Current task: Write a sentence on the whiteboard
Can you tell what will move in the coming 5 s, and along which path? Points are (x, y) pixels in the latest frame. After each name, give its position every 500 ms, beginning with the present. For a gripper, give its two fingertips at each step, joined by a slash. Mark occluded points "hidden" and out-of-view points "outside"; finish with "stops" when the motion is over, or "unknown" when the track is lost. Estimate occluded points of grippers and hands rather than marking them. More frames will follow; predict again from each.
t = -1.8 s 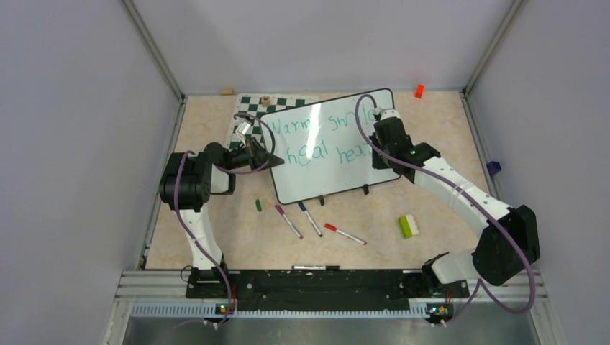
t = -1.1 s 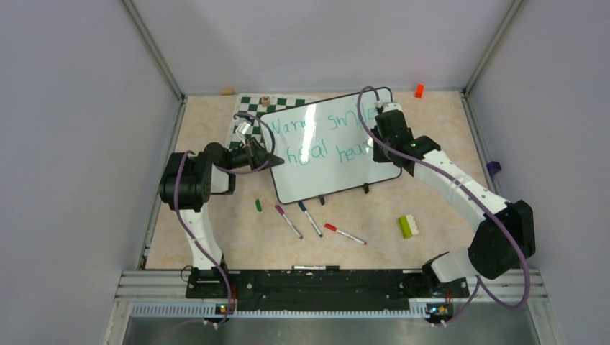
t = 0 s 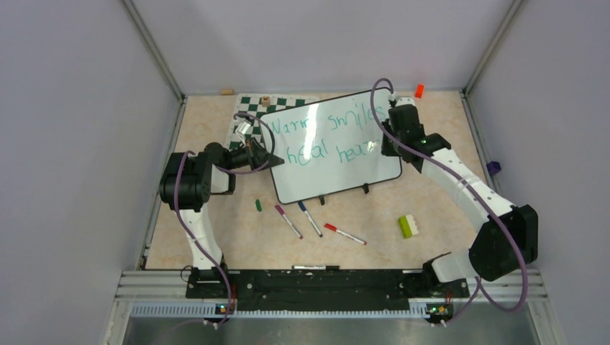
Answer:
green marker pen: (387, 145) (385, 138) (386, 140) (389, 143) (391, 145) (392, 147) (390, 150) (393, 151) (396, 152) stops
robot's left gripper: (283, 159)/(283, 160) (283, 159)/(283, 160) (283, 160)/(283, 160) (283, 159)/(283, 160) (283, 160)/(283, 160) (283, 159)/(283, 160) (283, 160)/(283, 160) (283, 159)/(283, 160) (282, 157)/(283, 160) (275, 156)/(278, 164) (248, 156)/(259, 161)

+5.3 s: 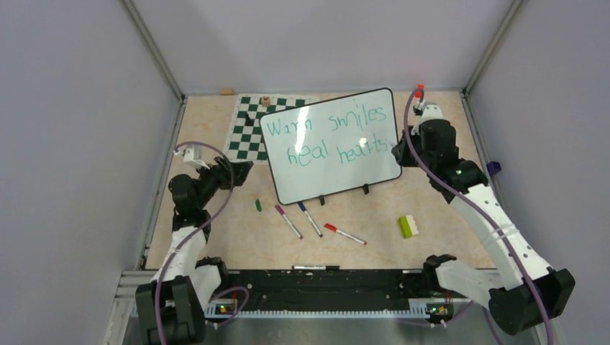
green marker pen: (400, 152) (402, 150) (402, 150) (402, 150) (383, 166) (349, 195) (318, 219) (298, 227) (287, 223) stops
robot's left gripper: (235, 164)/(251, 162) (234, 182)/(242, 167) (246, 183)/(257, 173) (249, 209)/(261, 202) (256, 202)/(257, 202) stops
robot's right gripper: (396, 149)/(397, 149) (400, 146)/(402, 146) (400, 147)/(402, 147) (400, 148)/(402, 148) (400, 148)/(401, 148) (358, 183)/(359, 183) (317, 219)/(318, 217) (294, 224)/(295, 223) (286, 223)/(287, 222) stops

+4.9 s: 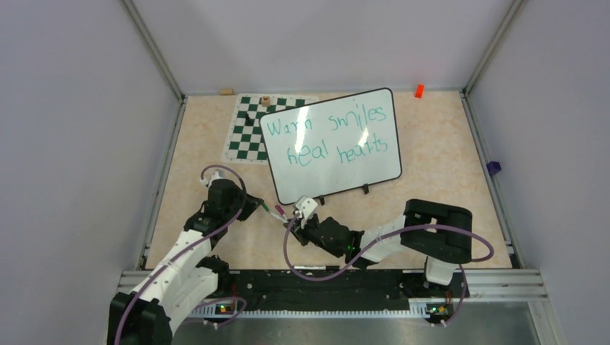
green marker pen: (284, 221) (282, 219) (281, 218) (286, 219) (290, 220) (301, 212) (325, 207) (347, 221) (351, 228) stops
green marker cap: (265, 207) (265, 207) (265, 207) (271, 207) (277, 208) (288, 201) (309, 198) (330, 213) (335, 219) stops
robot's left gripper: (261, 201)/(261, 201) (261, 202)/(261, 202) (263, 204)/(263, 204) (270, 206)/(270, 206) (275, 207)/(275, 207) (277, 209)/(277, 208) (261, 203)/(275, 188) (252, 197)/(274, 191) (237, 192)/(264, 191) (212, 186)/(240, 181) (210, 176)/(235, 170)
robot's right gripper: (285, 222)/(286, 220) (283, 220)/(284, 219) (281, 219)/(283, 218) (285, 216)/(287, 215) (288, 216)/(290, 215) (292, 217)/(293, 216) (325, 198)/(327, 197) (336, 219)/(351, 214) (376, 175)/(399, 175) (413, 184)/(441, 189) (410, 169)/(437, 172)

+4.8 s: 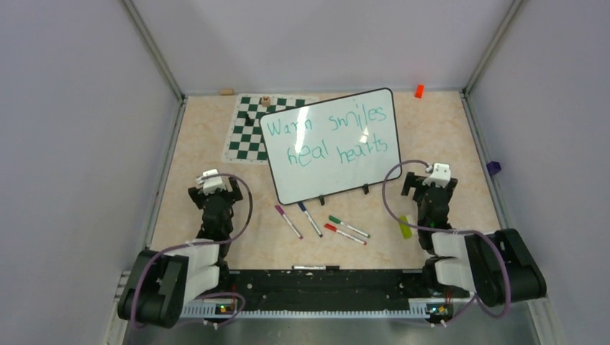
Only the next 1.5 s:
robot's left gripper: (205, 186)/(231, 180) (212, 169)/(234, 164) (211, 175)/(235, 171) (208, 164)/(233, 160)

